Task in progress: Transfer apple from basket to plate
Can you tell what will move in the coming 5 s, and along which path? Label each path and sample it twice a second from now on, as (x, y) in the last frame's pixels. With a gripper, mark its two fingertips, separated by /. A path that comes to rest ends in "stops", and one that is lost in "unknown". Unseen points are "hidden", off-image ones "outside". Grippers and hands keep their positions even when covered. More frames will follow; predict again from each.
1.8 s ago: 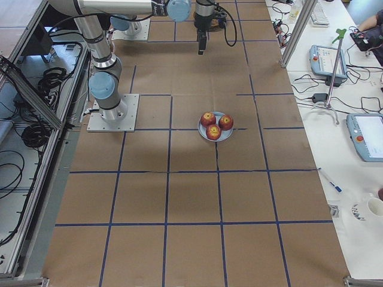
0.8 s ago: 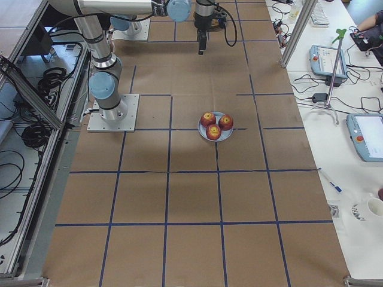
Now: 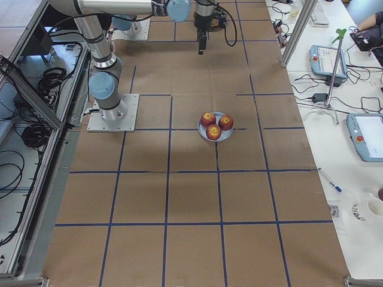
red-yellow apple: hidden hidden hidden hidden hidden hidden hidden hidden (213, 22) (212, 35) (213, 45)
robot's left gripper: outside/(196, 1) outside (211, 3)/(207, 9) (211, 10)/(207, 17) (210, 14)/(206, 20) (209, 18)/(205, 24) (208, 20)/(206, 25) (213, 13)/(211, 17) (213, 18)/(212, 22) (212, 37)/(212, 42) (213, 57)/(212, 62)

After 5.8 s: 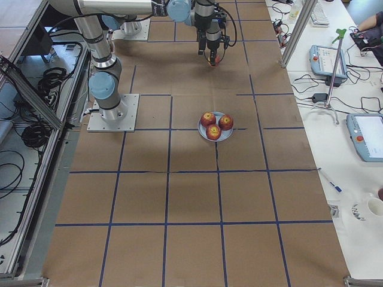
robot's left gripper: (215, 62)/(214, 67) (215, 59)/(213, 68) (215, 52)/(213, 60) (210, 23)/(208, 32) outside/(200, 5) outside outside outside outside outside outside
robot's right gripper: (199, 43)/(200, 55) (199, 43)/(200, 55) (199, 43)/(200, 55) (199, 43)/(201, 55) (200, 42)/(202, 54) (205, 40)/(206, 52) (212, 32)/(213, 43) (217, 39)/(218, 49) (217, 51)/(217, 60) (216, 59)/(216, 68) (216, 61)/(216, 70)

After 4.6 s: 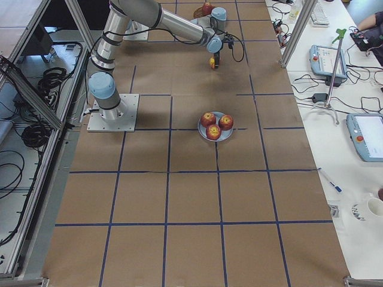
red-yellow apple: (215, 62) (215, 63) (217, 56) (219, 54) (218, 75) (216, 96) (215, 111) (215, 117) stops
robot's right gripper: (216, 60)/(216, 69) (216, 62)/(216, 69) (218, 61)/(218, 66) (220, 49)/(221, 55) (223, 62)/(224, 68) (219, 93)/(221, 100) (215, 113)/(218, 121) (214, 116)/(217, 124) (214, 115)/(217, 125) (218, 107)/(223, 121) (216, 80)/(221, 93)

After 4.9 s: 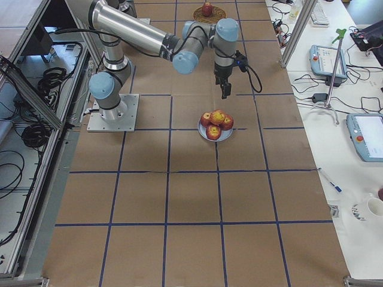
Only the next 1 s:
robot's right gripper: (218, 85)/(224, 98) (203, 53)/(206, 65) (196, 44)/(197, 56)

